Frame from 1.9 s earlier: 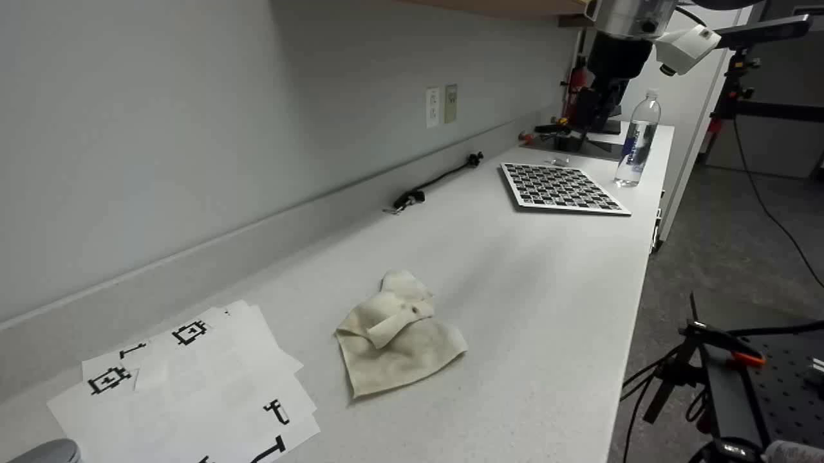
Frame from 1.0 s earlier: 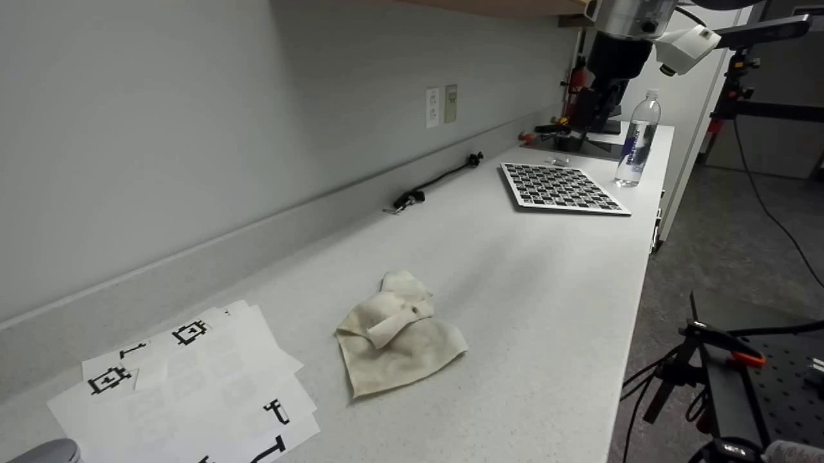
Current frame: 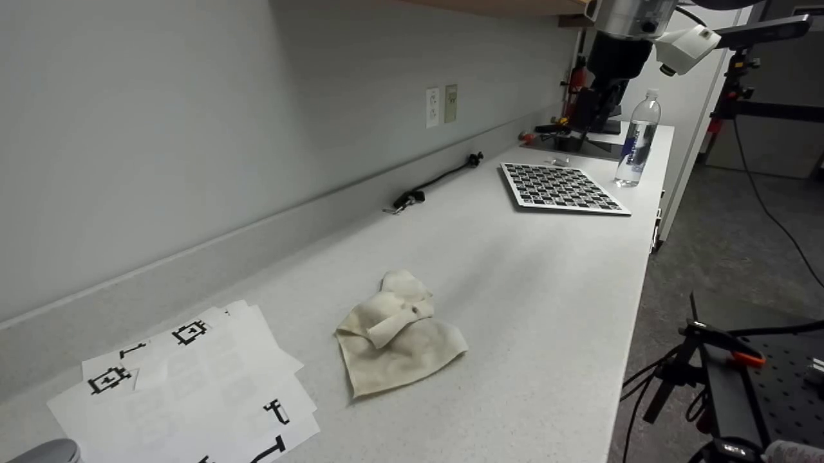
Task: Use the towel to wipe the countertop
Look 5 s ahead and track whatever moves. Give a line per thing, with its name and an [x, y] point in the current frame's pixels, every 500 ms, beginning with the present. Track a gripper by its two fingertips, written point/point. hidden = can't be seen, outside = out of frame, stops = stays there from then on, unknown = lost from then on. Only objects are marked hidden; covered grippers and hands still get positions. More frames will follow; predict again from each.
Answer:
gripper: [595, 130]/[574, 148] [595, 130]/[574, 148] [595, 130]/[574, 148] [595, 130]/[574, 148] [595, 131]/[575, 149] [597, 132]/[577, 150] [593, 131]/[573, 149] [522, 91]/[498, 110] stops

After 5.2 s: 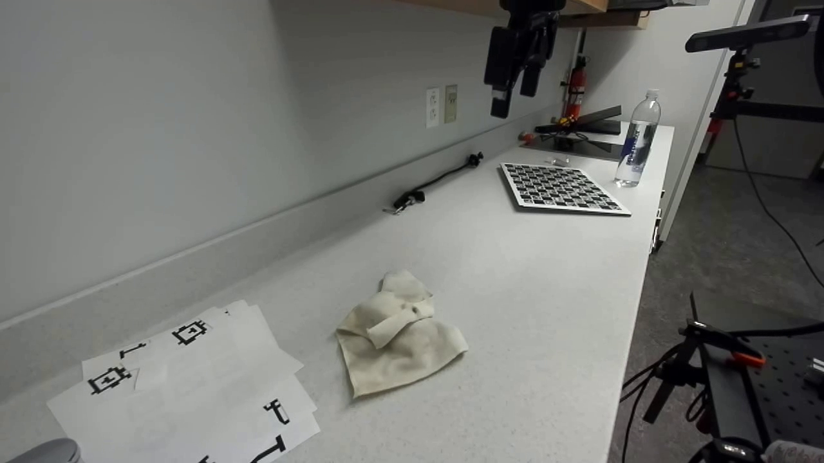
gripper: [527, 94]/[500, 114] [547, 129]/[526, 155] [535, 171]/[520, 203] [486, 194]/[468, 228] [478, 195]/[459, 228] [474, 223]/[452, 256] [428, 270]/[403, 305] [412, 292]/[390, 330] [407, 291]/[388, 330] [400, 309]/[382, 342] [387, 319]/[379, 329]

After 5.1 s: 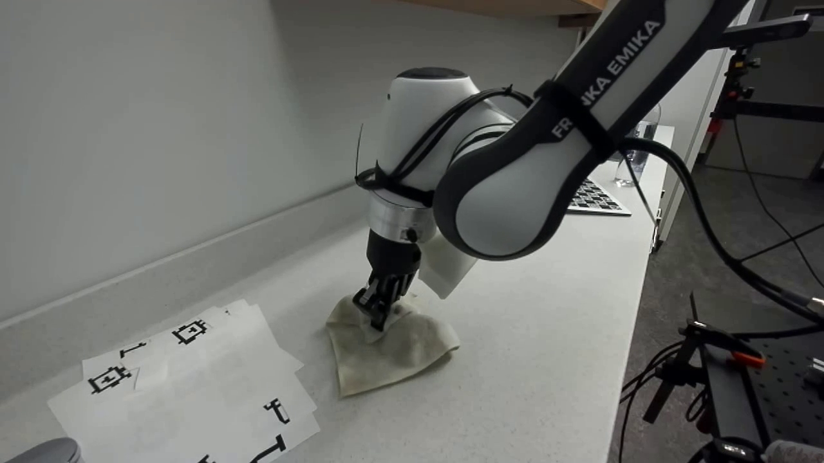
off-white towel: [386, 338] [355, 345] [362, 353] [371, 345] [392, 311] [419, 280] [416, 286] [366, 345] [362, 368] [395, 332] [430, 289]
gripper: [384, 321]/[378, 327] [351, 317]/[347, 320] [356, 324]/[352, 327] [370, 333]/[366, 336] [392, 298]/[389, 300] [423, 267]/[420, 269] [423, 272]/[419, 273] [359, 322]/[355, 325] [358, 349]/[354, 352] [390, 320]/[386, 322] [437, 279]/[434, 280]

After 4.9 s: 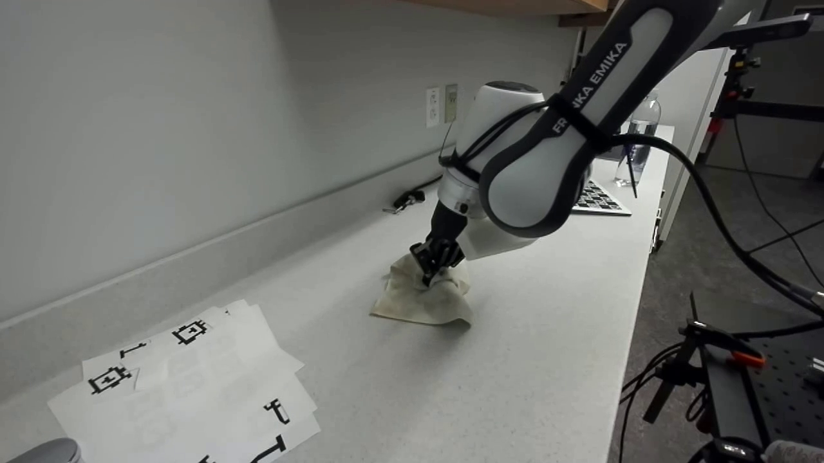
off-white towel: [426, 291] [450, 279] [415, 313] [383, 364] [393, 343] [420, 293] [404, 323] [387, 354] [377, 374] [403, 328] [426, 291]
gripper: [431, 283]/[427, 284] [456, 269]/[452, 269] [415, 298]/[412, 299] [367, 360]/[363, 363] [389, 324]/[385, 326] [427, 280]/[424, 281] [418, 284]/[414, 285] [370, 348]/[366, 350] [373, 353]/[369, 356] [408, 299]/[404, 300] [428, 280]/[424, 281]

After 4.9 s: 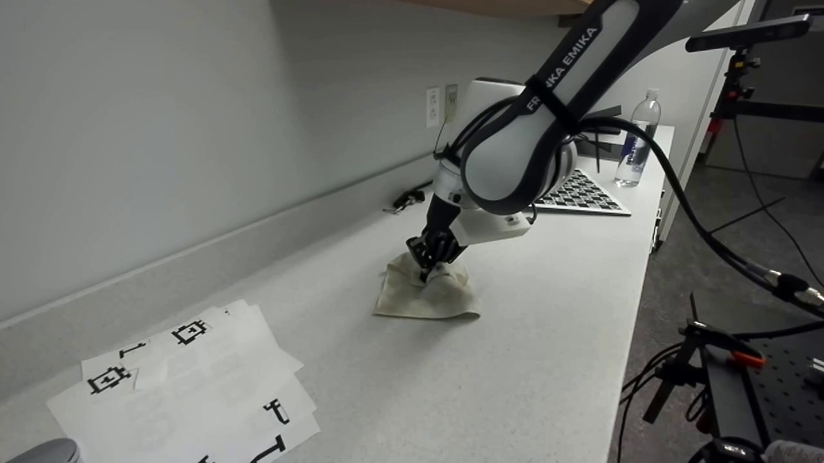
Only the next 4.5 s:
off-white towel: [426, 288] [423, 312] [419, 335] [423, 345] [415, 360] stops
gripper: [429, 279]/[425, 280] [403, 314]/[399, 315] [396, 349]/[392, 352] [420, 315]/[414, 322] [419, 267]/[403, 292] [429, 231]/[409, 258] [466, 227]/[447, 251] [499, 189]/[482, 208] [511, 167]/[495, 183] [511, 167]/[495, 183]

